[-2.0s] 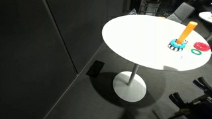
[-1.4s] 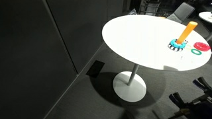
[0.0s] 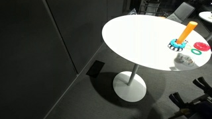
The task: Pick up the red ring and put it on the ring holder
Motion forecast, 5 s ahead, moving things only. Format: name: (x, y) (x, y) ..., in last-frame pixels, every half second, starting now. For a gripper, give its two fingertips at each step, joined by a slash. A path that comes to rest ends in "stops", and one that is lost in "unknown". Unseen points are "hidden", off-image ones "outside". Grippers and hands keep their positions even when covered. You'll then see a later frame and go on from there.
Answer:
black robot gripper: outside outside outside outside outside outside outside outside (205, 35)/(211, 39) (203, 41)/(211, 45) (200, 45)/(211, 49)

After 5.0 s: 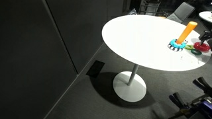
red ring: (202, 46) (202, 46) (202, 46) (202, 46) (202, 46) (202, 46) (202, 46) (203, 46) (205, 42) (207, 37) (205, 31)
black robot gripper: (200, 45)/(211, 49) (198, 46)/(211, 50) (199, 46)/(211, 50) (198, 44)/(211, 47) (195, 44)/(210, 46) (192, 44)/(208, 45) (192, 46)/(205, 47) (196, 45)/(207, 45) (197, 41)/(204, 40) (198, 36)/(205, 35) (197, 29)/(204, 28)

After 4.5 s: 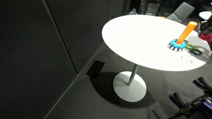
red ring: (207, 37) (205, 30) (202, 24) (200, 18) (198, 17) (195, 17) (195, 19) (197, 21) (197, 23) (197, 24) (197, 25)
black robot gripper: (198, 35)/(205, 35) (197, 28)/(203, 28) (195, 21)/(202, 21) (194, 14)/(200, 14) (192, 14)/(198, 14) (190, 13)/(196, 14) (189, 15)/(196, 15) (190, 18)/(197, 18) (190, 20)/(197, 19) (190, 22)/(196, 20) (191, 22)/(197, 22)

